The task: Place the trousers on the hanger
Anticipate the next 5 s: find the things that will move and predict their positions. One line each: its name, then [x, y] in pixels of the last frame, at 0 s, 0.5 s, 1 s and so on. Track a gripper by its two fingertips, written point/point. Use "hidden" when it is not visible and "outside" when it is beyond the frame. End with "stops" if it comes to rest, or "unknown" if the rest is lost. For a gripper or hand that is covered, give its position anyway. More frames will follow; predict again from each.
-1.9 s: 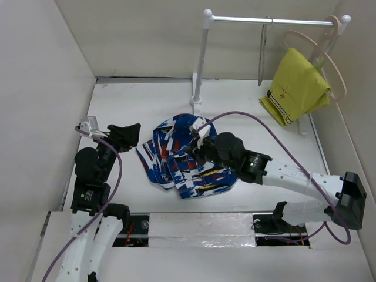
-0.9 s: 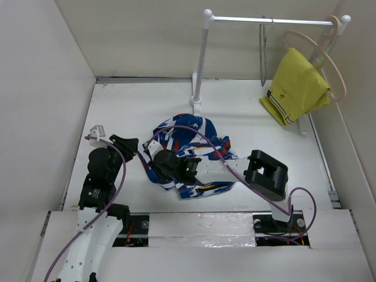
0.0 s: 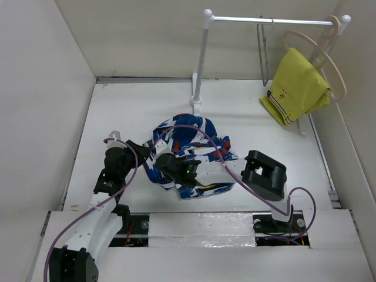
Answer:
blue patterned trousers: [186, 157] [187, 156] [195, 154] [203, 151] [206, 153] [206, 149] [203, 139] [220, 144] [220, 141] [220, 141] [222, 145]
robot's left gripper: [146, 152]/[150, 148] [151, 152]/[156, 149] [158, 157]/[165, 154] [156, 162]/[164, 159] [156, 151]/[157, 151] [118, 122]/[119, 121] [107, 85]/[108, 83] [138, 97]/[151, 92] [172, 168]/[188, 168] [174, 185]/[192, 186] [177, 183]/[179, 183]
robot's right gripper: [166, 167]/[166, 167] [185, 143]/[185, 143] [227, 128]/[227, 128] [253, 125]/[253, 125] [261, 130]/[261, 130] [273, 126]/[273, 126] [281, 122]/[281, 122] [275, 118]/[275, 118] [272, 109]/[272, 109] [271, 109]/[271, 109] [279, 109]/[279, 109]

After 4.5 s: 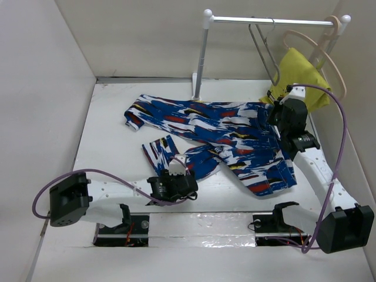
blue patterned trousers: [220, 141] [222, 145] [225, 148] [224, 152] [222, 153] stops
robot's left gripper: [174, 185]/[192, 186] [177, 183]/[179, 183] [159, 176]/[161, 175] [158, 175]/[170, 176] [164, 140]/[175, 138] [122, 122]/[127, 113] [123, 128]/[126, 123] [126, 124]/[130, 119] [130, 121]/[131, 120] [102, 107]/[103, 105] [95, 113]/[96, 112]
robot's right gripper: [271, 109]/[271, 109] [279, 109]/[279, 109] [290, 114]/[290, 114] [289, 108]/[300, 115] [249, 112]/[249, 112] [217, 138]/[217, 138] [218, 139]/[218, 139] stops

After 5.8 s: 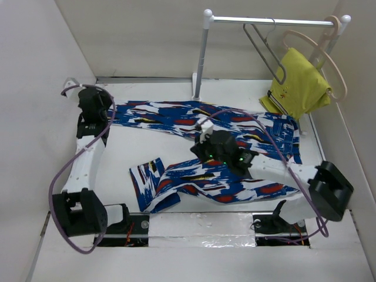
blue patterned trousers: [217, 152] [217, 152] [216, 152] [211, 150] stops
robot's left gripper: [104, 95]/[106, 92] [118, 104]/[121, 102] [126, 116]/[129, 115] [115, 119]/[118, 116] [97, 122]/[100, 119] [110, 120]/[115, 116] [124, 139]/[129, 134] [117, 137]/[123, 131] [119, 138]/[122, 135] [115, 138]/[116, 137] [108, 134]/[109, 133]
robot's right gripper: [190, 149]/[190, 149] [159, 164]/[164, 159] [150, 155]/[150, 155] [125, 123]/[125, 123] [118, 129]/[118, 129] [146, 125]/[146, 125] [192, 142]/[192, 142] [196, 148]/[199, 146] [195, 153]/[199, 150] [188, 160]/[193, 155] [187, 163]/[190, 160]

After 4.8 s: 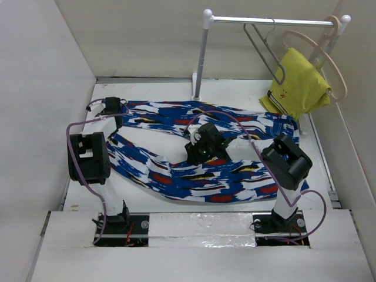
blue patterned trousers: [210, 151] [210, 151] [210, 151] [210, 151] [203, 148] [200, 147] [197, 146] [197, 146] [197, 146] [197, 144] [199, 140]
robot's left gripper: [107, 135]/[108, 134] [113, 135]/[121, 129] [117, 136]/[122, 133] [114, 135]/[115, 135] [97, 127]/[98, 126] [92, 124]/[93, 123] [122, 101]/[125, 99] [197, 134]/[198, 134] [201, 147]/[204, 148] [197, 146]/[200, 147] [197, 146]/[200, 146]
robot's right gripper: [187, 163]/[191, 159] [187, 164]/[190, 160] [188, 164]/[191, 160] [189, 164]/[189, 164] [178, 147]/[178, 147] [175, 143]/[179, 139] [221, 118]/[221, 118] [276, 129]/[287, 136] [283, 135]/[290, 143] [280, 133]/[286, 140] [279, 131]/[279, 131]

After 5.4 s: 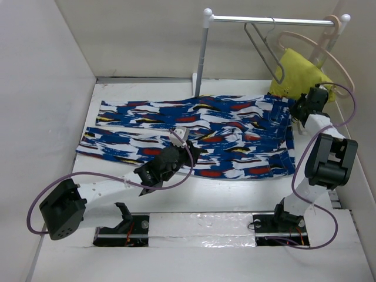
robot's left gripper: [198, 148]/[201, 149] [201, 152]/[204, 153] [236, 169]/[239, 172] [219, 149]/[222, 151] [211, 145]/[215, 146] [204, 141]/[208, 142] [195, 136]/[199, 137] [146, 139]/[148, 138] [97, 157]/[101, 144] [94, 168]/[97, 157] [92, 159]/[92, 157]
robot's right gripper: [291, 110]/[291, 110] [274, 121]/[278, 124] [286, 140]/[292, 145] [280, 166]/[286, 174] [282, 166]/[287, 174] [279, 174]/[282, 178] [290, 166]/[290, 166] [282, 155]/[282, 155] [265, 147]/[265, 147] stops

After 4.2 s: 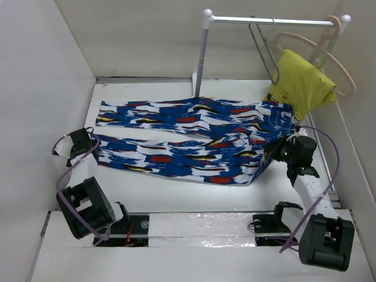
blue patterned trousers: [197, 139] [198, 138] [199, 136] [201, 138] [201, 136] [205, 131] [204, 130] [204, 128] [206, 126] stops
robot's left gripper: [90, 164]/[93, 151] [93, 166]/[96, 157] [82, 144]/[82, 143] [76, 132]/[77, 131] [83, 105]/[84, 104] [87, 103]/[88, 102] [86, 106]/[87, 105] [92, 97]/[93, 96] [104, 94]/[106, 93] [100, 97]/[110, 91] [95, 105]/[99, 101]
robot's right gripper: [263, 146]/[263, 146] [262, 144]/[262, 144] [267, 145]/[267, 145] [286, 147]/[286, 147] [282, 143]/[282, 143] [292, 132]/[292, 132] [293, 128]/[293, 128] [290, 123]/[290, 123] [291, 115]/[291, 115] [286, 112]/[290, 117] [272, 111]/[272, 111]

